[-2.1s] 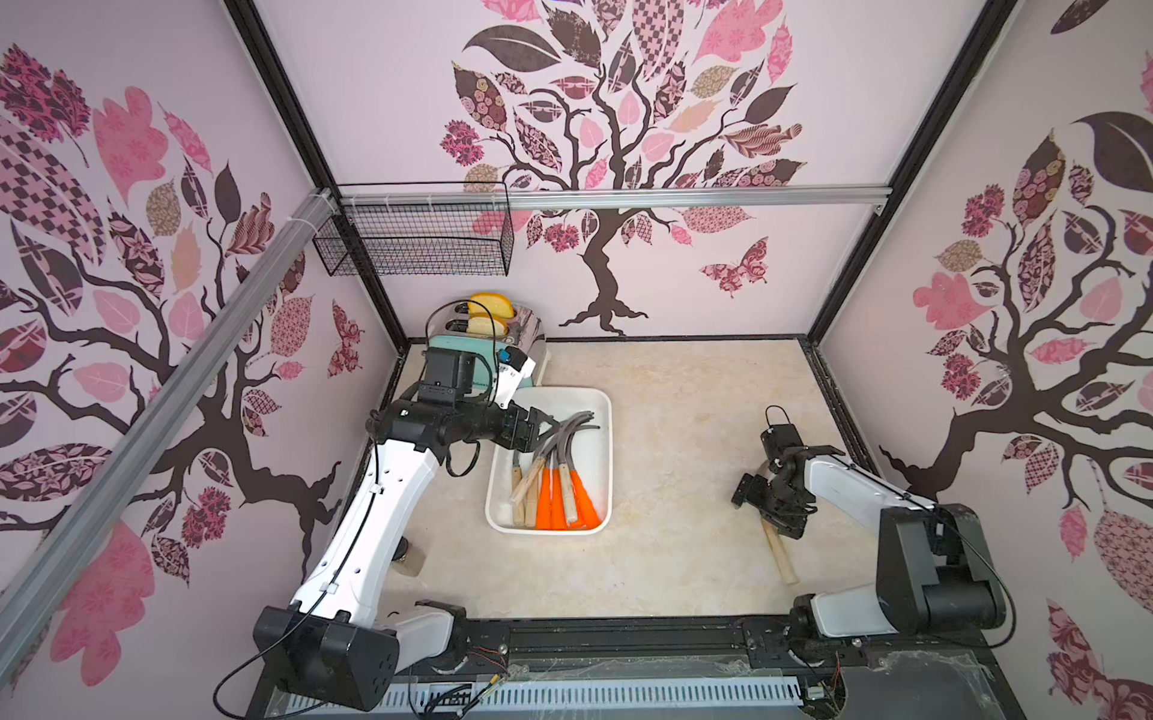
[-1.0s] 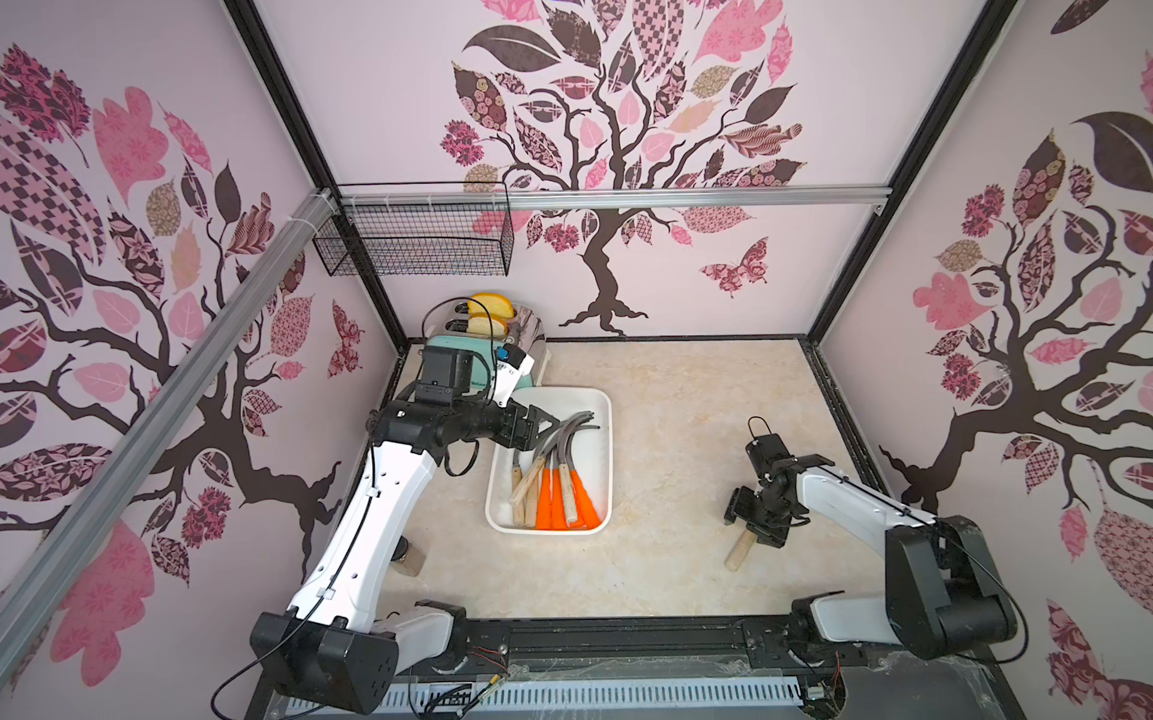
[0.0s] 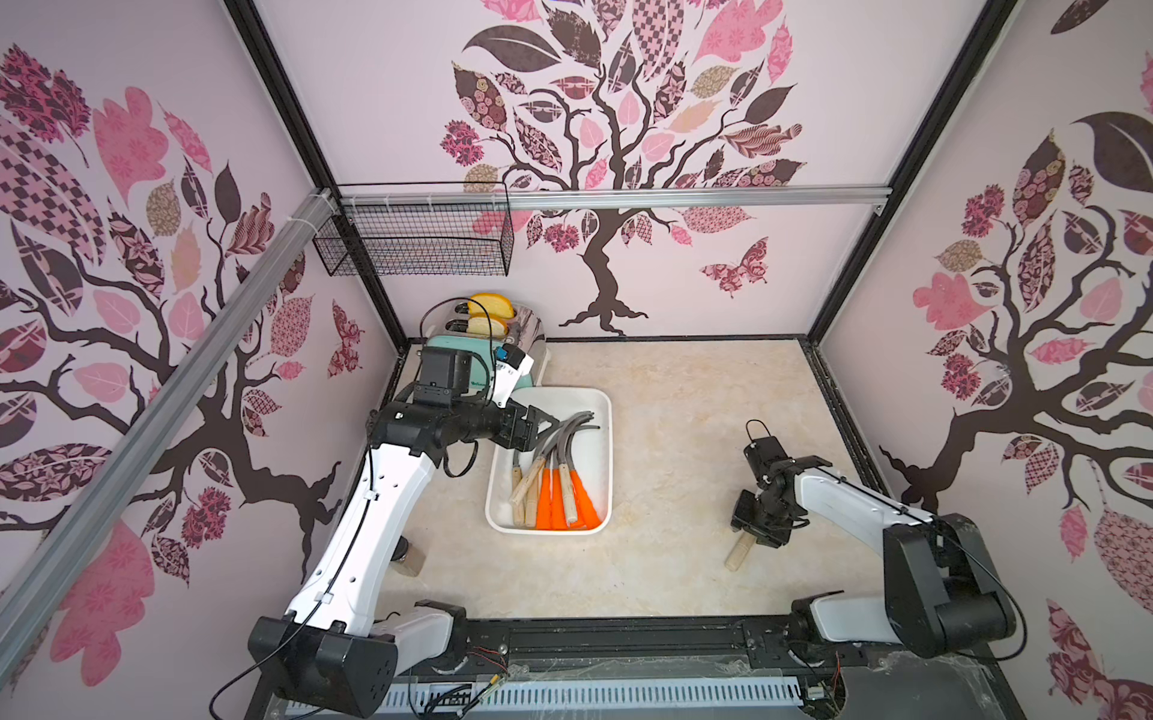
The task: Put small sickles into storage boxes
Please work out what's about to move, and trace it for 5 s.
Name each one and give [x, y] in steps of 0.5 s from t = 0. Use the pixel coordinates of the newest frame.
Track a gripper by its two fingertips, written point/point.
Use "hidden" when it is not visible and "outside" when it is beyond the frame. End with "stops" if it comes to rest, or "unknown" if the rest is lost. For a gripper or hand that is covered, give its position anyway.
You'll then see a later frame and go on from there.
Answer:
small sickle with wooden handle: [755, 524] [755, 524] [749, 526] [740, 517] [737, 508] [737, 499] [726, 464] [667, 436] [616, 428] [571, 430] [560, 446]
robot's left gripper: [526, 411]/[557, 425] [526, 411]/[557, 424] [526, 410]/[557, 424] [523, 415]/[555, 429] [522, 416]/[553, 431] [521, 414]/[553, 428] [519, 418]/[551, 431] [513, 411]/[547, 422] [484, 402]/[521, 405] [468, 401]/[507, 402] [464, 390]/[504, 392]
robot's right gripper: [734, 530]/[755, 541] [738, 532]/[753, 540] [739, 533]/[749, 539] [728, 525]/[738, 530] [724, 514]/[734, 520] [724, 506]/[734, 511] [713, 472]/[723, 476] [656, 443]/[665, 445] [604, 435]/[614, 436] [560, 436]/[569, 436] [546, 455]/[555, 454]

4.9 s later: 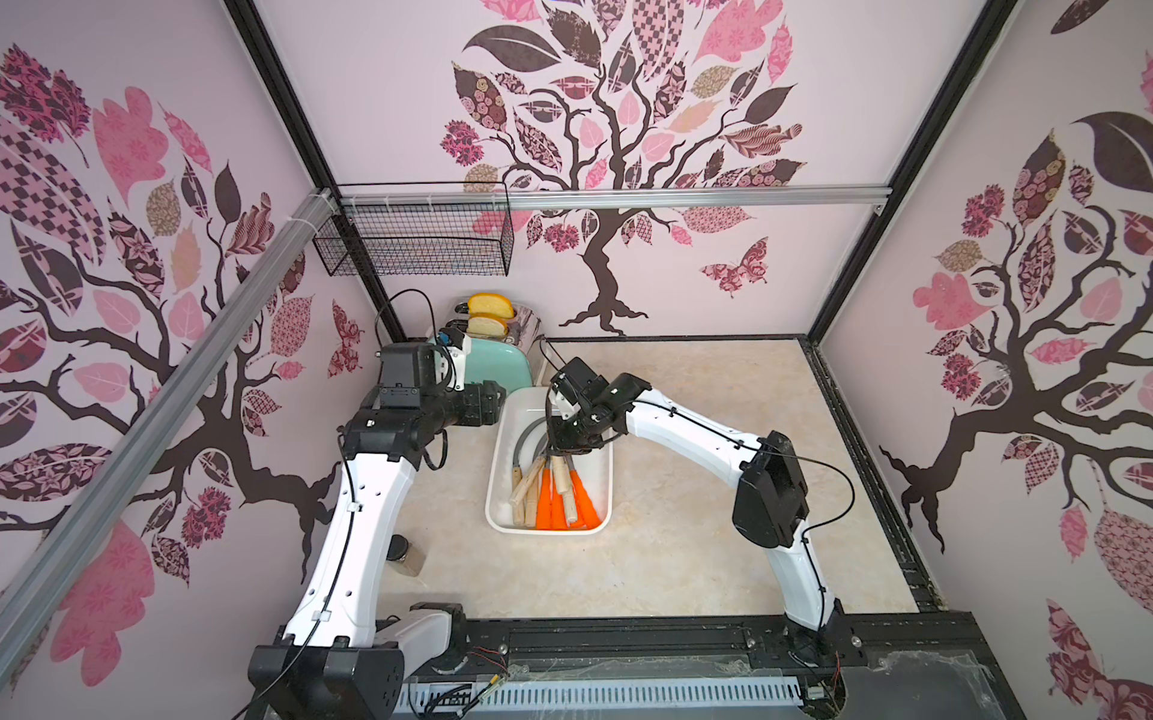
small sickle with wooden handle: [560, 445] [555, 455] [555, 468] stops
robot's left gripper: [464, 392]/[504, 393] [468, 390]/[507, 391] [470, 390]/[509, 392] [470, 390]/[510, 392] [471, 390]/[510, 392] [471, 390]/[510, 392] [470, 389]/[510, 392] [470, 388]/[509, 390] [464, 382]/[505, 383] [443, 386]/[493, 382] [433, 397]/[483, 393]
robot's right gripper: [547, 452]/[557, 451] [541, 462]/[550, 461] [540, 477]/[550, 476] [540, 482]/[549, 481] [540, 483]/[549, 483] [540, 486]/[549, 486] [539, 486]/[550, 486] [537, 486]/[551, 485] [533, 473]/[558, 469] [579, 414]/[619, 410] [654, 395]/[694, 391]

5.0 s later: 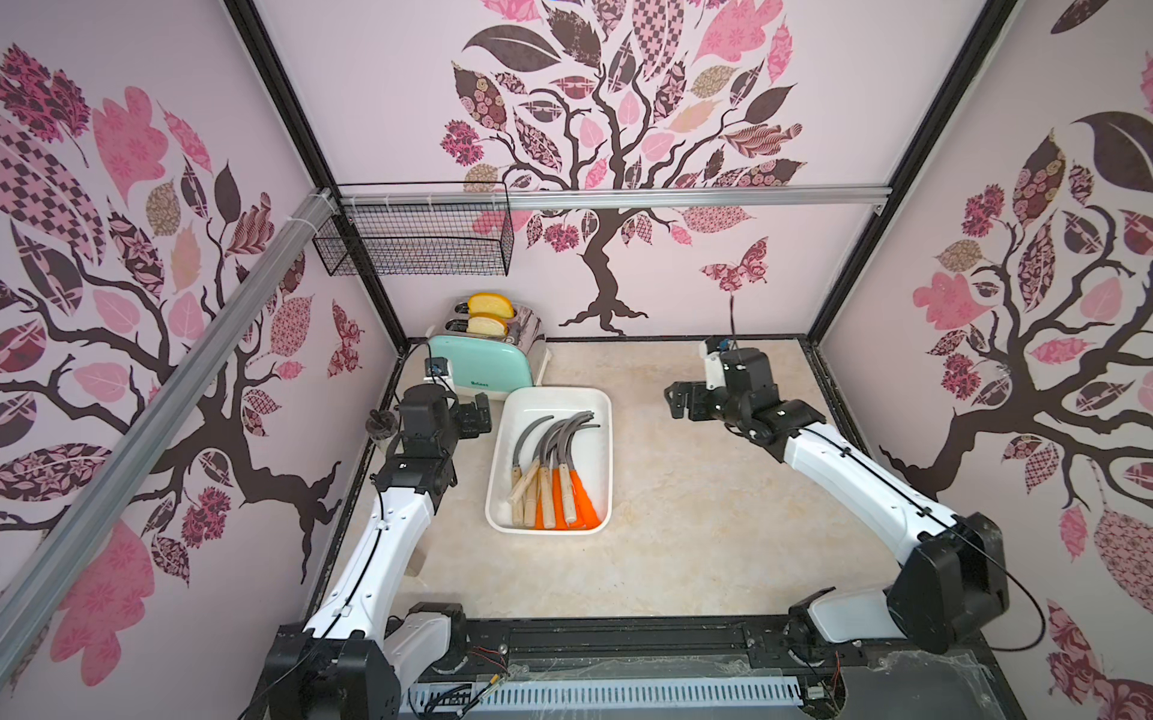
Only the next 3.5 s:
robot's left gripper: [433, 399]/[483, 395] [440, 427]/[487, 424] stops
robot's right gripper: [661, 393]/[701, 390] [712, 402]/[756, 395] [756, 405]/[801, 409] [752, 432]/[794, 440] [742, 436]/[782, 440] stops

